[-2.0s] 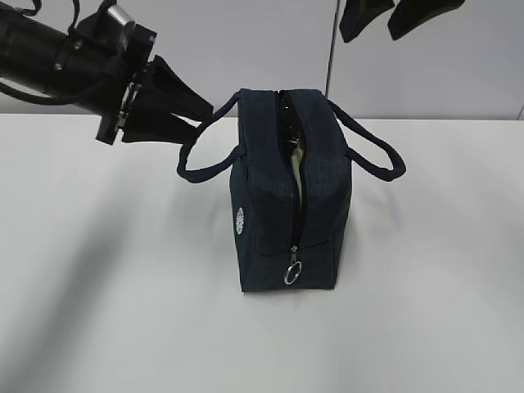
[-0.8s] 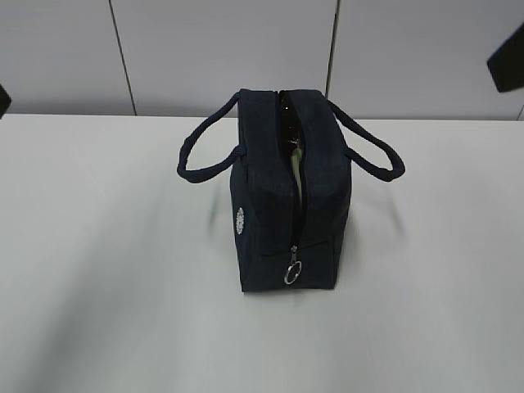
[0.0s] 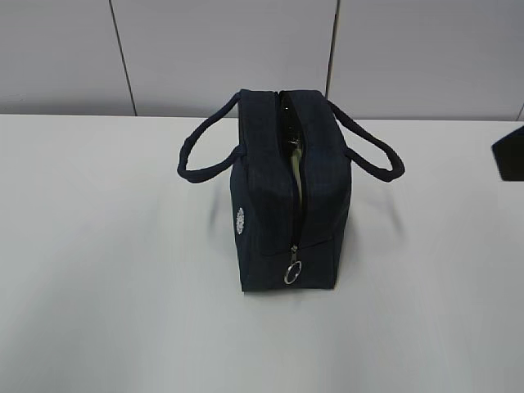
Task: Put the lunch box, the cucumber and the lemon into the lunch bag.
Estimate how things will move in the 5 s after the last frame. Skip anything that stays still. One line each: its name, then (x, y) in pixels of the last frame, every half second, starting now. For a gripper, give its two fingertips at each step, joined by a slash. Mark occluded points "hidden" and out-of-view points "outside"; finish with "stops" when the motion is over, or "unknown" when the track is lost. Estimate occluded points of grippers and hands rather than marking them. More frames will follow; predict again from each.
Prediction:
robot's right gripper: (508, 162)/outside (436, 221)/(473, 205) (387, 271)/(418, 244) (327, 336)/(348, 304) (292, 311)/(312, 287) (277, 306)/(297, 286) (278, 287)/(299, 269) (284, 285)/(306, 267) (287, 284)/(308, 267) (282, 283)/(302, 269) (281, 270)/(301, 257)

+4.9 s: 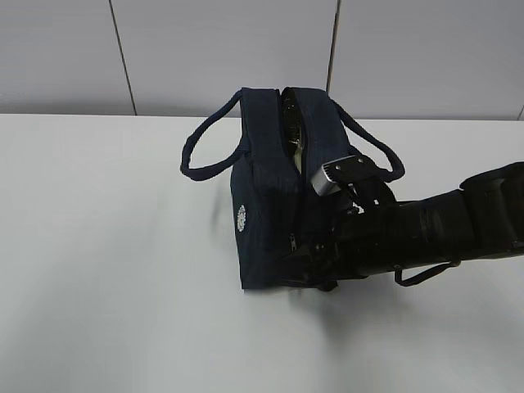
robot's right gripper: (280, 270)/(300, 257) (289, 266)/(303, 258) (296, 261)/(297, 261) (300, 273)/(300, 273) (309, 277)/(309, 276) (300, 296)/(321, 276) (337, 339)/(359, 321) (372, 297)/(405, 288) (349, 253)/(380, 245) (342, 263)/(370, 245) (340, 279)/(364, 262)

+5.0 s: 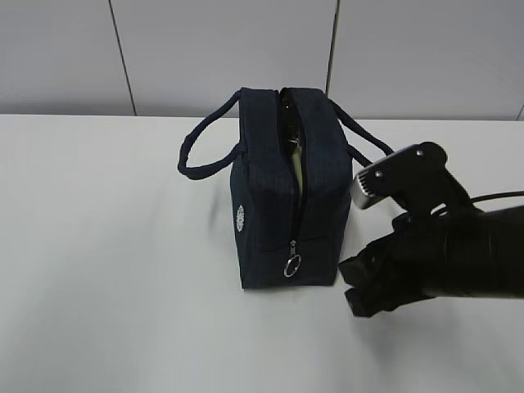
robot's right gripper: (345, 275)/(368, 258) (309, 295)/(332, 273) (298, 298)/(320, 279) (288, 292)/(311, 276) (283, 292)/(306, 278) (280, 283)/(304, 270) (288, 277)/(312, 267) (288, 279)/(312, 269) (279, 279)/(302, 267) (276, 271)/(300, 259) (274, 275)/(297, 263)

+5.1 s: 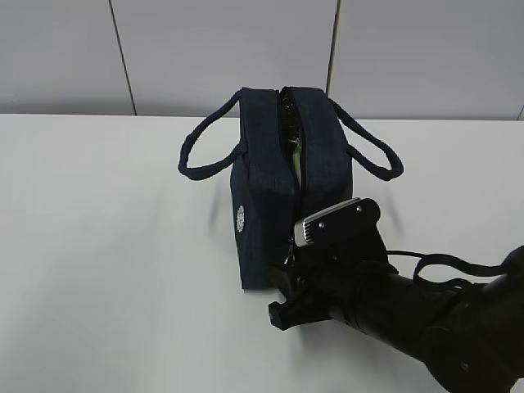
robot's left gripper: outside outside outside outside outside outside outside outside outside/(6, 250) (18, 237)/(37, 246) (35, 232)/(54, 240)
robot's right gripper: (274, 275)/(297, 263) (277, 273)/(294, 264) (278, 275)/(294, 266) (279, 274)/(295, 266) (286, 274)/(291, 271) (294, 277)/(294, 277) (294, 263)/(294, 263) (295, 251)/(295, 251) (294, 237)/(294, 237) (285, 217)/(285, 217) (288, 189)/(288, 189)

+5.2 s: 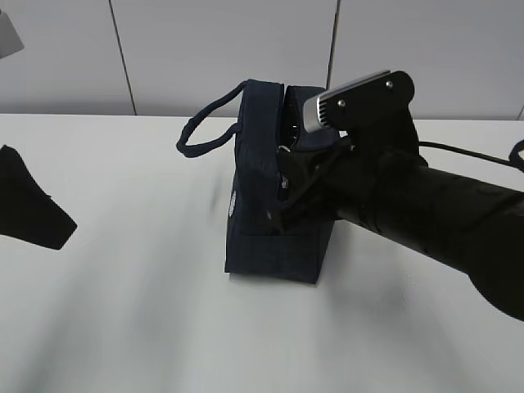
navy lunch bag: (285, 180) (285, 179) (284, 178) (285, 178) (285, 179) (286, 179) (288, 179) (289, 179) (291, 180) (295, 181) (297, 181)
robot's left gripper: (48, 226)/(66, 235) (120, 203)/(142, 218) (154, 217)/(178, 230) (216, 232)/(240, 247) (231, 215)/(256, 227) (245, 222)/(271, 232) (264, 208)/(280, 214) (272, 212)/(274, 213) (277, 215)/(279, 216) (281, 218)/(282, 218) (283, 217)/(284, 217)
robot's right gripper: (283, 166)/(283, 166) (287, 157)/(287, 157) (285, 142)/(285, 142) (286, 147)/(286, 147) (287, 148)/(287, 148) (287, 148)/(287, 148) (287, 148)/(287, 148) (287, 136)/(287, 136) (290, 113)/(290, 113) (303, 109)/(303, 109) (315, 99)/(315, 99)

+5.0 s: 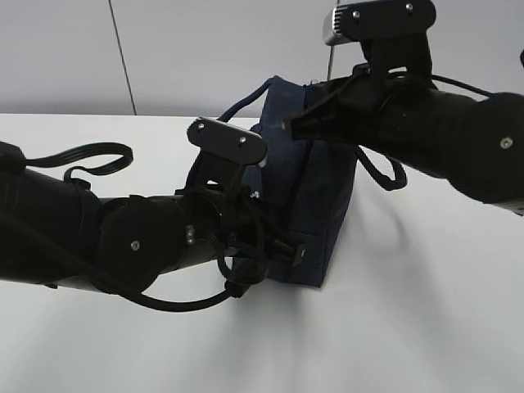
navy lunch bag: (297, 181) (299, 182) (301, 182) (302, 183) (303, 184) (304, 186) (301, 188) (298, 189) (296, 190) stops
robot's left gripper: (283, 217)/(284, 217) (284, 218)/(285, 218) (292, 222)/(294, 222) (292, 221)/(294, 222) (292, 222)/(294, 222) (291, 227)/(297, 230) (265, 264)/(281, 272) (231, 252)/(252, 256) (227, 188)/(248, 195) (227, 125)/(257, 123) (248, 147)/(276, 142)
robot's right gripper: (315, 99)/(315, 99) (294, 85)/(294, 85) (310, 62)/(310, 62) (302, 59)/(302, 59) (306, 60)/(306, 60) (296, 61)/(296, 61) (294, 65)/(294, 65) (292, 69)/(292, 69) (291, 71)/(291, 71) (289, 75)/(289, 75) (287, 72)/(287, 72)

